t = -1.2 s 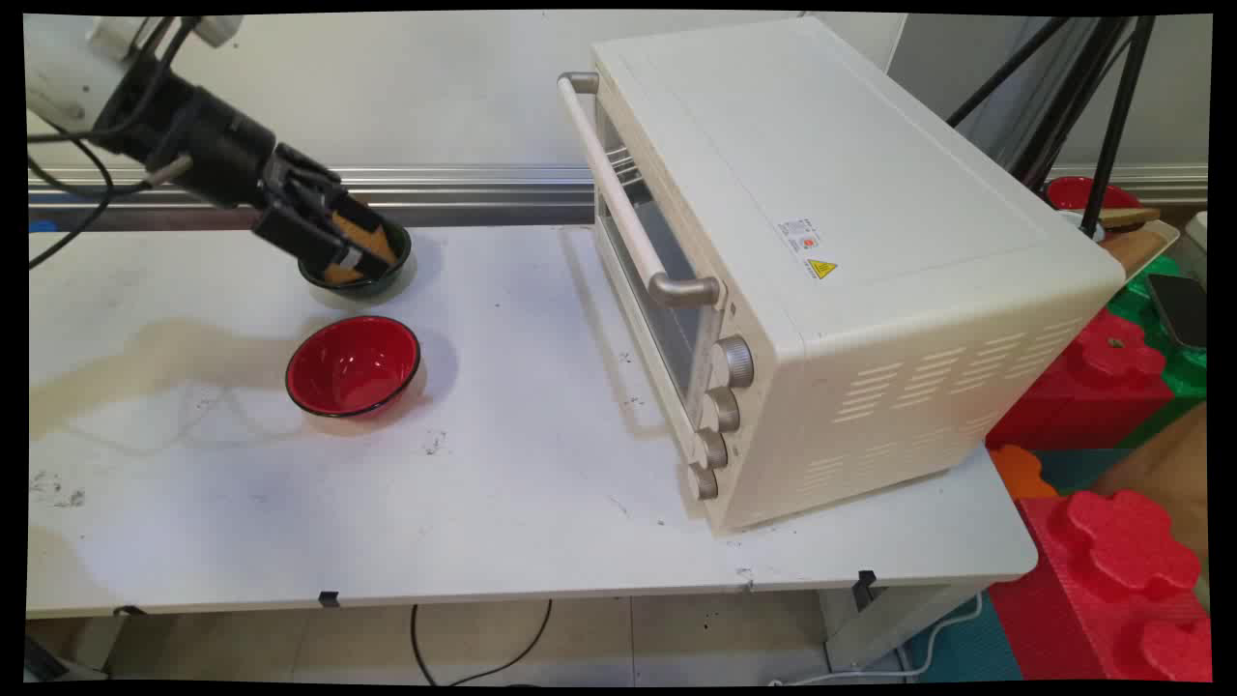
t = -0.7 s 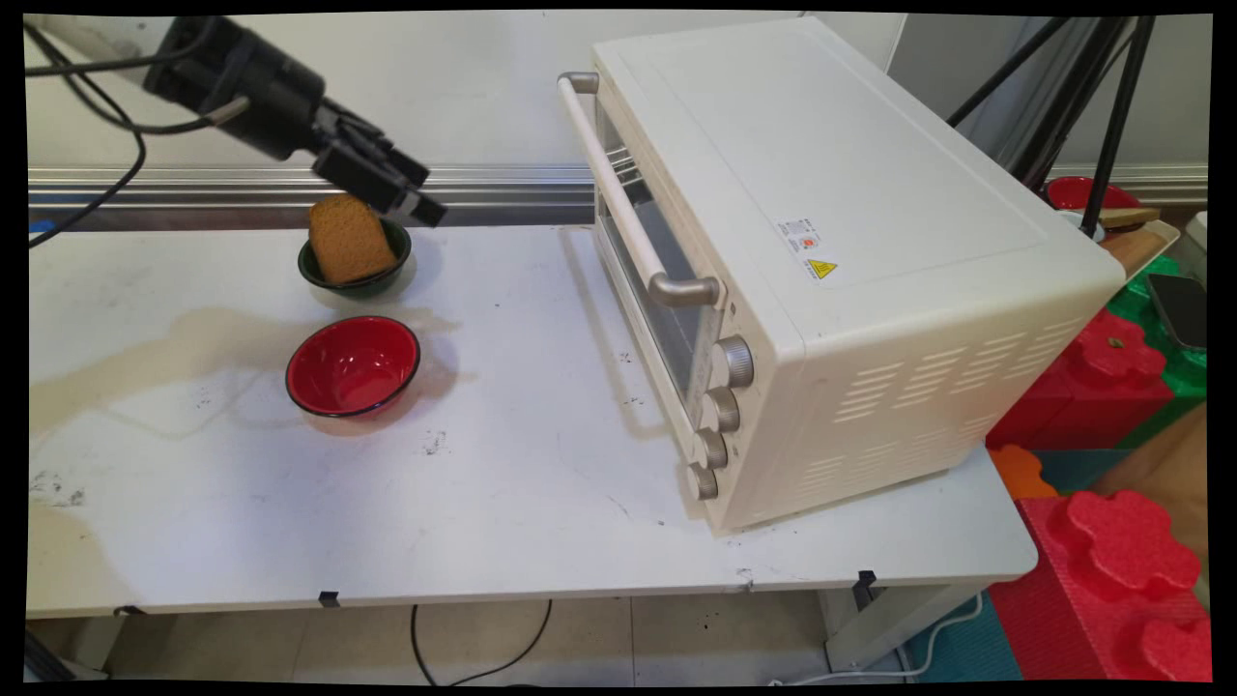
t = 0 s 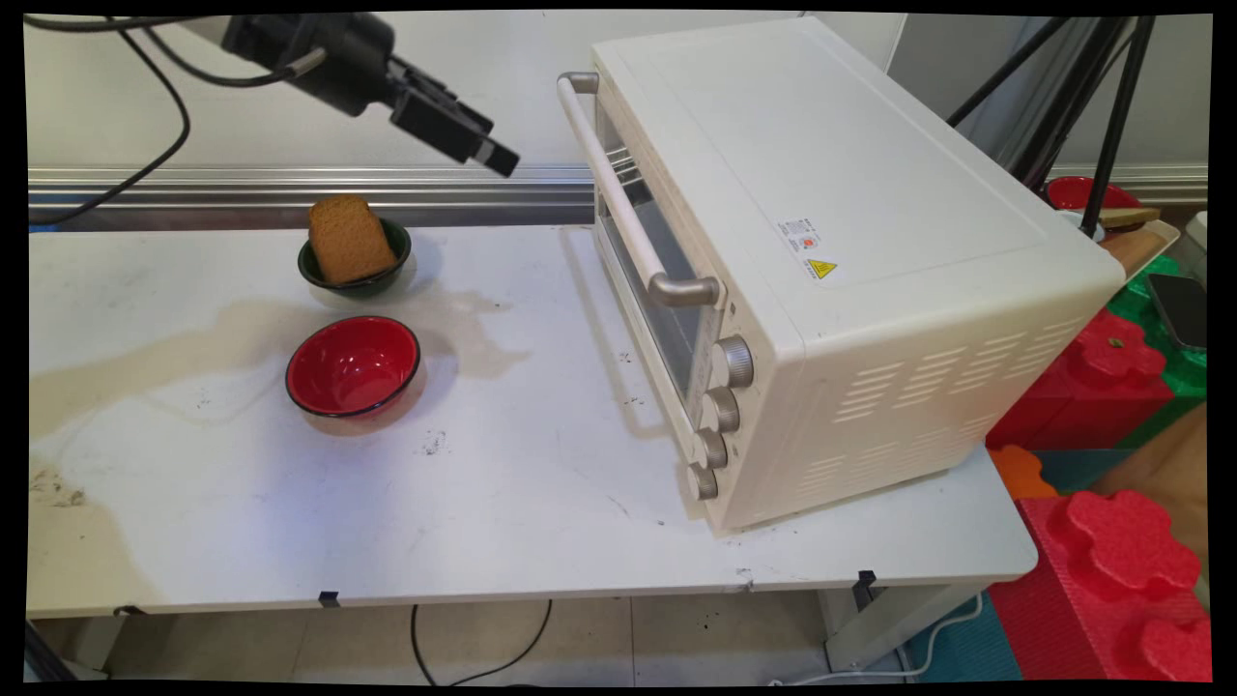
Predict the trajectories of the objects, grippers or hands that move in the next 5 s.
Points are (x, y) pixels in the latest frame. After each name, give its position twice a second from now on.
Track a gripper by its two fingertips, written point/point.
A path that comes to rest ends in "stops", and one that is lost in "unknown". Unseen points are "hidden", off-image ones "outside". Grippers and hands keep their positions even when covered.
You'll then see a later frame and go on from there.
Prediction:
glass oven door with handle: (649, 253) (649, 253) (649, 253) (649, 253) (649, 253) (649, 254) (637, 258) (620, 263) (600, 271) (583, 282) (569, 293)
black robot gripper: (506, 170)/(514, 160) (554, 150)/(559, 137) (583, 141)/(577, 129) (605, 143)/(590, 141) (624, 159)/(604, 162) (632, 173)/(617, 177) (615, 186)/(601, 190) (582, 205)/(568, 208) (546, 230)/(532, 232) (522, 264)/(506, 265) (501, 300)/(486, 300)

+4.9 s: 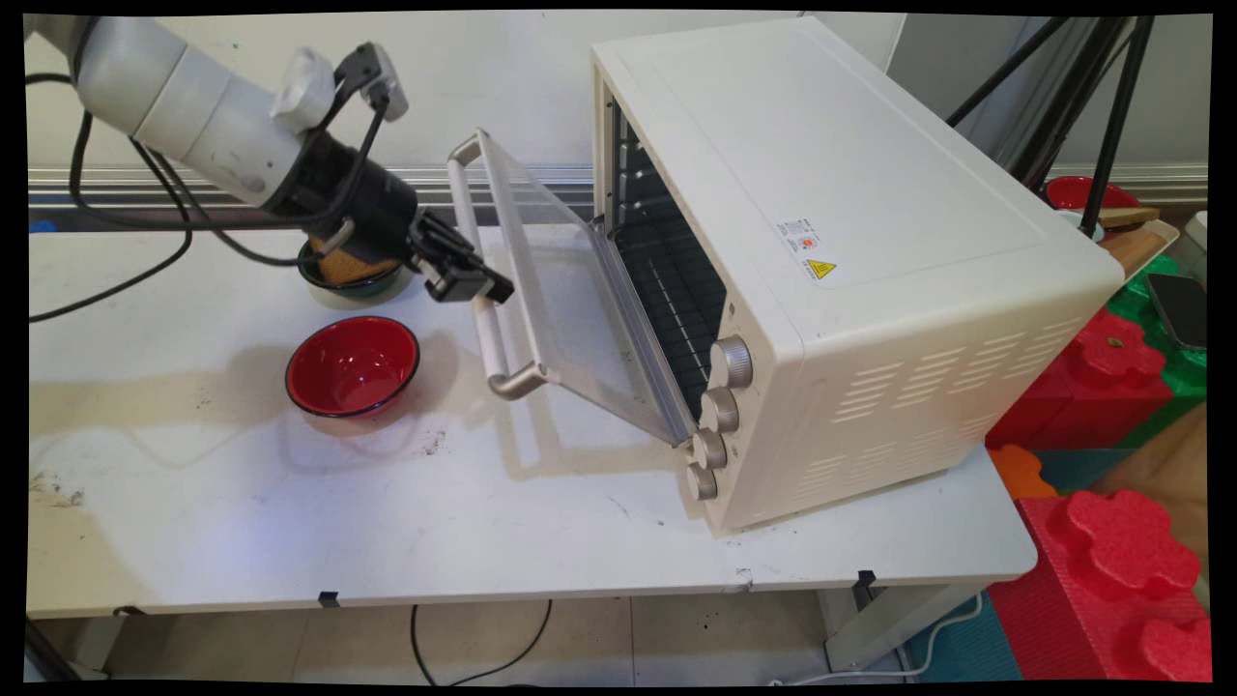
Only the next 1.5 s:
glass oven door with handle: (572, 290) (561, 303) (550, 318) (545, 327)
black robot gripper: (506, 292)/(491, 292) (485, 324)/(471, 324) (468, 350)/(454, 351) (460, 362)/(446, 363)

